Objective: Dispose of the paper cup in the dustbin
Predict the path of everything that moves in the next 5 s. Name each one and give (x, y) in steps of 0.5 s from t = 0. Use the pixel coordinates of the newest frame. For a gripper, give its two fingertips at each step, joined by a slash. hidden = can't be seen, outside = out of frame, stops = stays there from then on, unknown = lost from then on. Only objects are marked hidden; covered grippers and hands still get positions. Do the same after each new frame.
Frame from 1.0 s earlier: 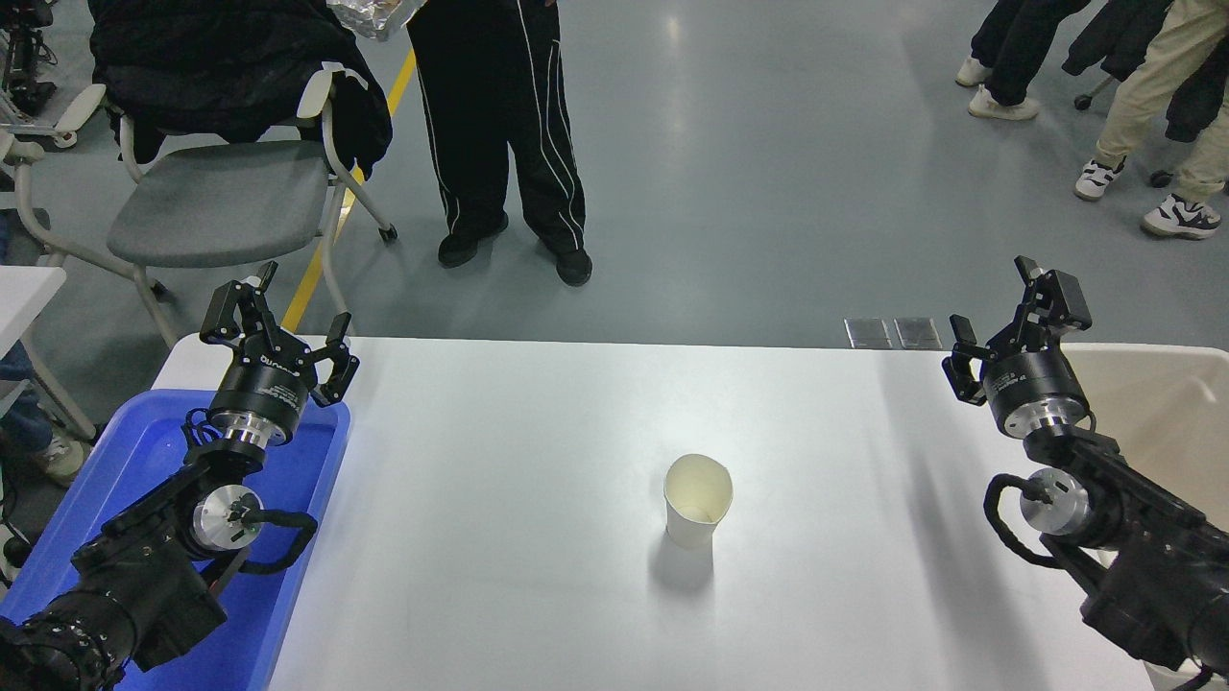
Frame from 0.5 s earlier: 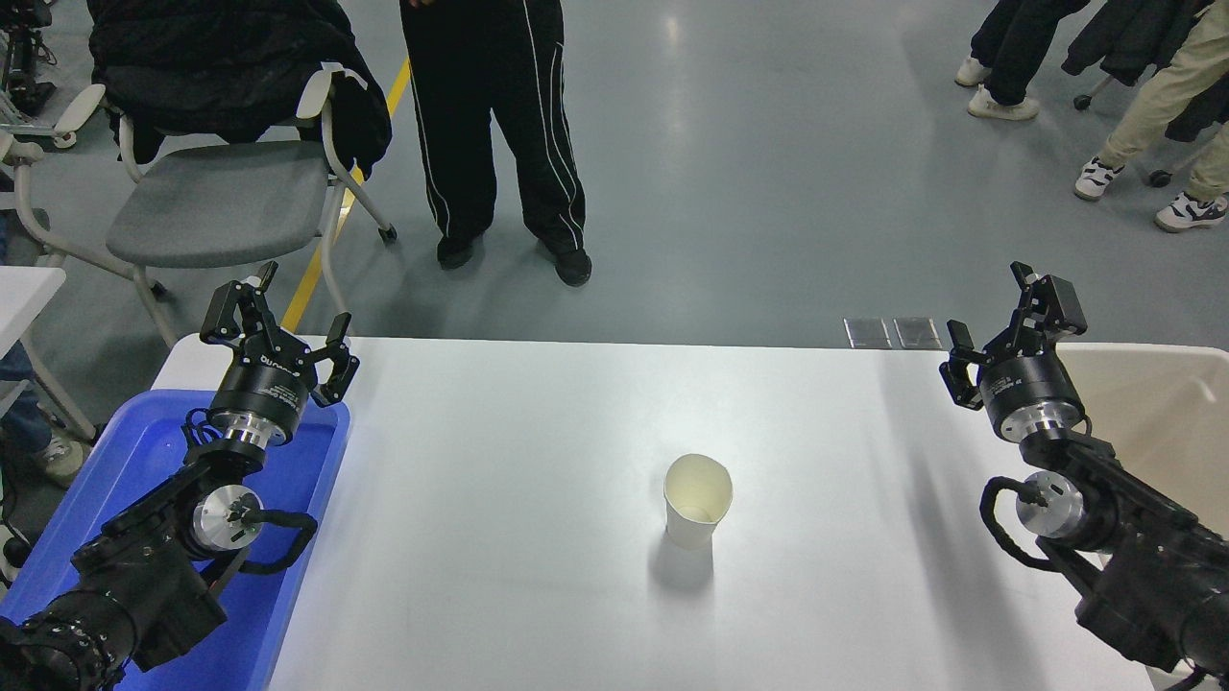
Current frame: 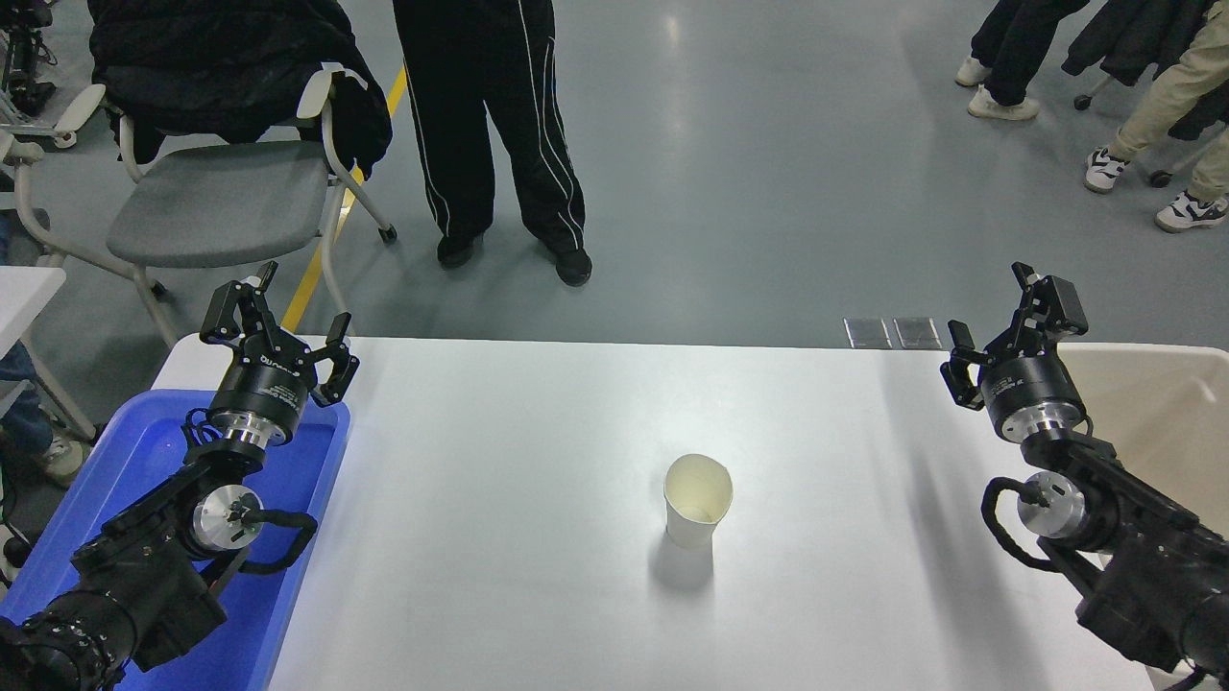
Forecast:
white paper cup: (697, 499) (697, 499) (697, 499) (697, 499) (697, 499) (697, 499) (697, 499) (697, 499) (702, 502) (691, 494) (646, 460)
right gripper: (1018, 265)/(954, 322) (1026, 271)/(964, 329) (1014, 251)/(969, 314) (940, 216)/(926, 280) (680, 273)/(674, 282) (667, 361)/(667, 372) (679, 430)/(680, 441) (685, 479)/(690, 491) (700, 489)/(708, 499) (698, 478)/(706, 486) (656, 448)/(663, 456)

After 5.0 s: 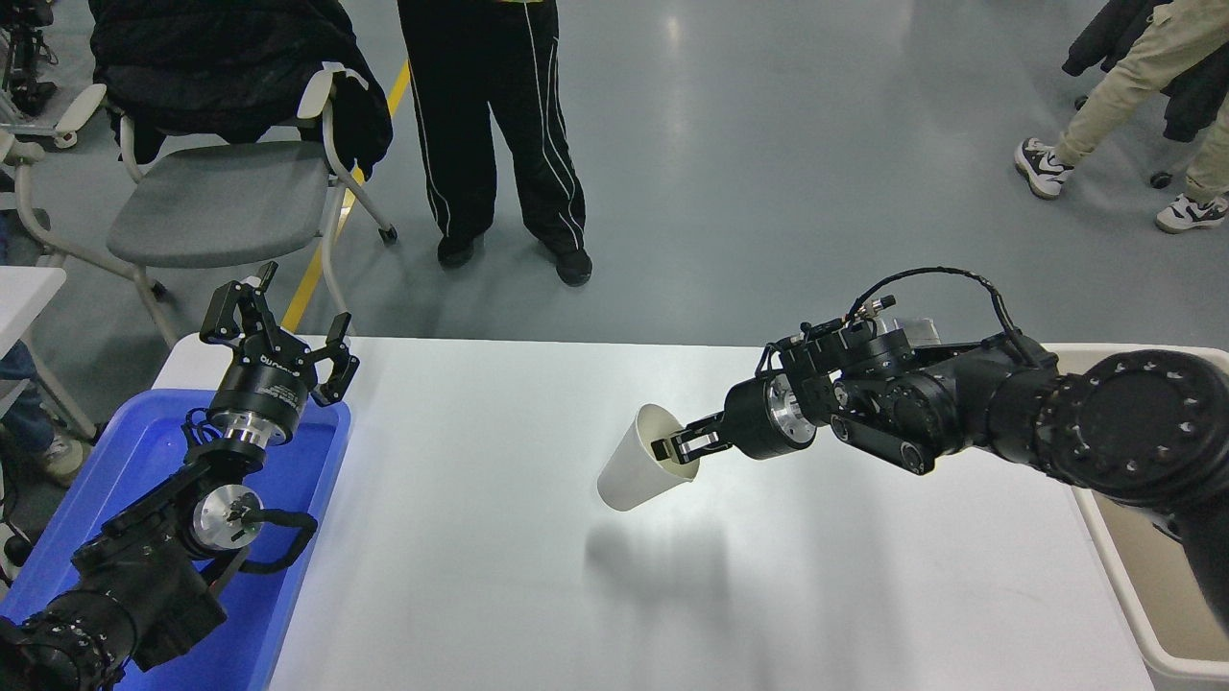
white paper cup: (645, 459) (611, 330) (701, 167) (922, 153) (1140, 240) (1219, 358) (1214, 464) (1147, 537) hidden hidden hidden
right gripper: (655, 447)/(663, 455) (643, 318)/(649, 328) (747, 172)/(743, 185) (951, 157)/(944, 169) (1106, 184)/(1097, 196) outside (1225, 449)/(1216, 484) (1218, 447)/(1197, 454) (1188, 276)/(1163, 282) (1172, 40)/(1125, 68) (1112, 53)/(1027, 144)

